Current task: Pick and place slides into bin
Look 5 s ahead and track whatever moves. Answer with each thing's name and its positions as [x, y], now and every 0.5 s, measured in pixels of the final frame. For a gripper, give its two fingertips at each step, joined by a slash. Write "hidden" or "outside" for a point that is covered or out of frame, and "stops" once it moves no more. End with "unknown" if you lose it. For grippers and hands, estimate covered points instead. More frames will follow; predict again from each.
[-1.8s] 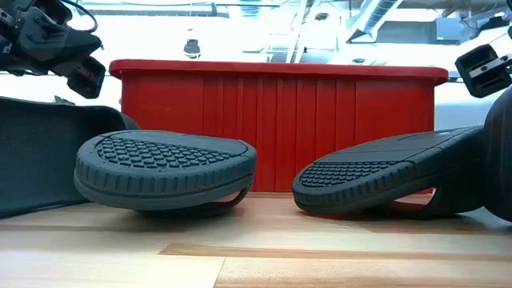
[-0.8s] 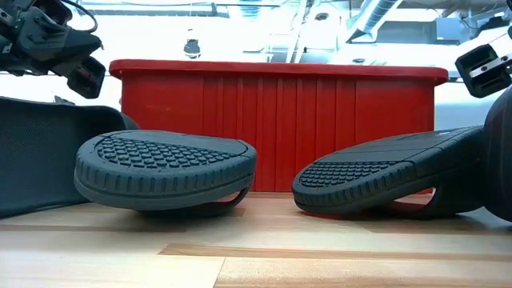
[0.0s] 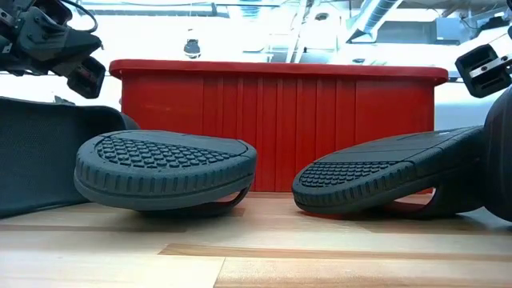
robot's left gripper: [95, 42]/[95, 42] [95, 42]/[95, 42] [98, 44]/[98, 44] [102, 45]/[101, 45] [101, 44]/[101, 44] outside outside outside outside [138, 7]/[135, 5] [132, 40]/[126, 36]

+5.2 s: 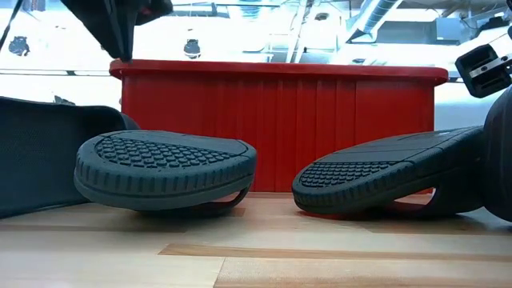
black slide sandal: [56, 156] [56, 156] [56, 156] [56, 156] [56, 156] [56, 156] [55, 156] [54, 155] [51, 153] [33, 128] [21, 79]
robot's left gripper: [125, 61]/[118, 59] [125, 87]/[118, 86] [116, 84]/[102, 81] [124, 82]/[99, 78] [121, 110]/[91, 111] [125, 109]/[99, 113] [130, 112]/[107, 115] [116, 127]/[93, 130] [102, 132]/[101, 132] [67, 109]/[67, 109] [42, 44]/[42, 44]

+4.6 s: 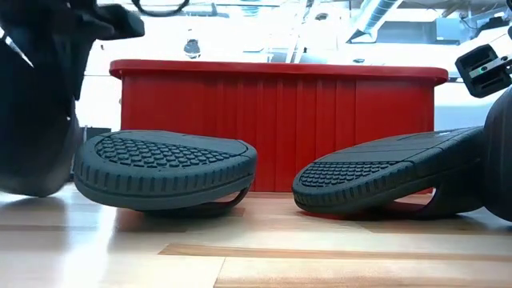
black slide sandal: [29, 122] [19, 68] [80, 17] [154, 0] [197, 0] [202, 5] [212, 31] [222, 58] hidden hidden hidden
robot's left gripper: [61, 100]/[61, 100] [48, 22]/[48, 22] outside outside outside outside outside [235, 31]/[235, 31] [222, 67]/[222, 67] [218, 82]/[218, 82] [227, 103]/[227, 103]

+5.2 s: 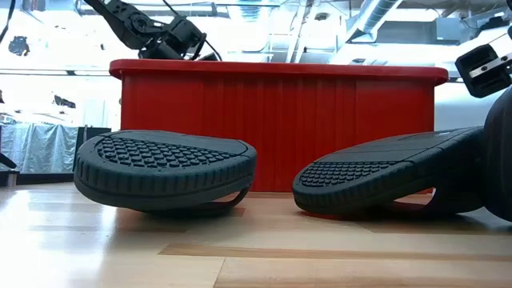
robot's left gripper: [228, 108]/[228, 108] [221, 117]/[221, 117] [217, 120]/[217, 120] [218, 119]/[217, 119] [214, 124]/[214, 124] [214, 123]/[214, 124] [211, 125]/[210, 127] [206, 129]/[204, 131] stops

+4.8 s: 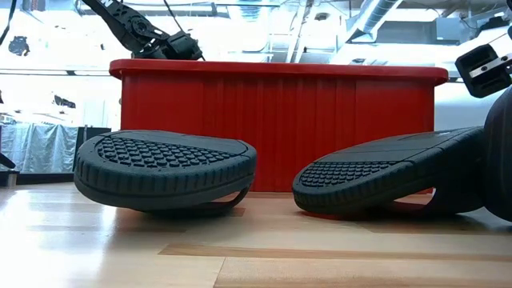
robot's left gripper: [206, 130]/[204, 132] [205, 130]/[203, 132] [204, 128]/[201, 134] [203, 129]/[198, 134] [201, 130]/[197, 135] [220, 103]/[219, 108] [239, 44]/[242, 36] outside outside outside outside

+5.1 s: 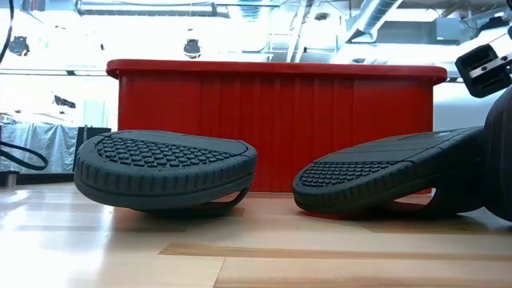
black slide sandal: [166, 172] [166, 172] [166, 172] [166, 172] [166, 172] [166, 172] [166, 172] [173, 169] [180, 165] [195, 125] [222, 28]
robot's left gripper: outside outside outside outside/[3, 26] [37, 28]/outside [89, 106]/[35, 160] [107, 75]/[51, 141] [135, 161]/[89, 214] [185, 129]/[145, 183] [176, 108]/[168, 119] outside

